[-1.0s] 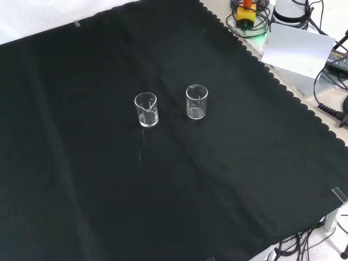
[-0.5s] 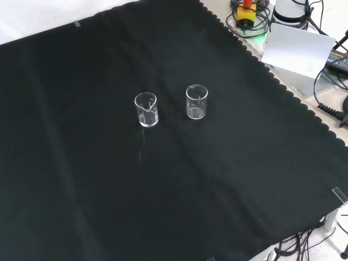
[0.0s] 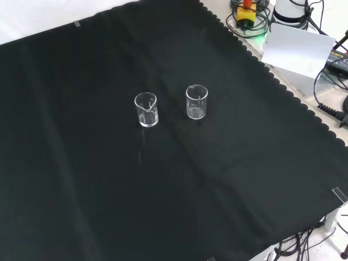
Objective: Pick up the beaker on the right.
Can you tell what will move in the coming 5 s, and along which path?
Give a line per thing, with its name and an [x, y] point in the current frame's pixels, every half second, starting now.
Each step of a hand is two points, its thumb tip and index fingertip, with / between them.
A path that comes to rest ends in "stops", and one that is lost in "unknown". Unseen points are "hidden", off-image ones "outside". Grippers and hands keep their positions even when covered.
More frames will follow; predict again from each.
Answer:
five-fingered robot hand: outside outside outside [159, 46]/[119, 41] [159, 62]/[119, 59] [159, 77]/[120, 78] [159, 87]/[120, 90] [160, 93]/[121, 97] [162, 98]/[121, 105] [162, 102]/[122, 109] [163, 106]/[123, 113]

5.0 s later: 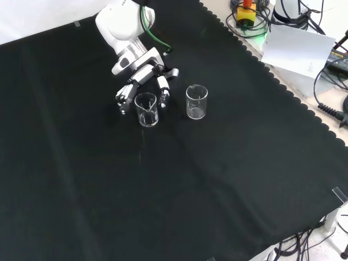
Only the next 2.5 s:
clear glass beaker: [146, 109] [147, 110] [148, 110] [148, 110] [144, 98] [139, 88]
five-fingered robot hand: [163, 106]/[123, 113] [163, 110]/[126, 117] [163, 112]/[130, 119] [164, 112]/[135, 118] [160, 103]/[130, 106] [157, 93]/[125, 94]

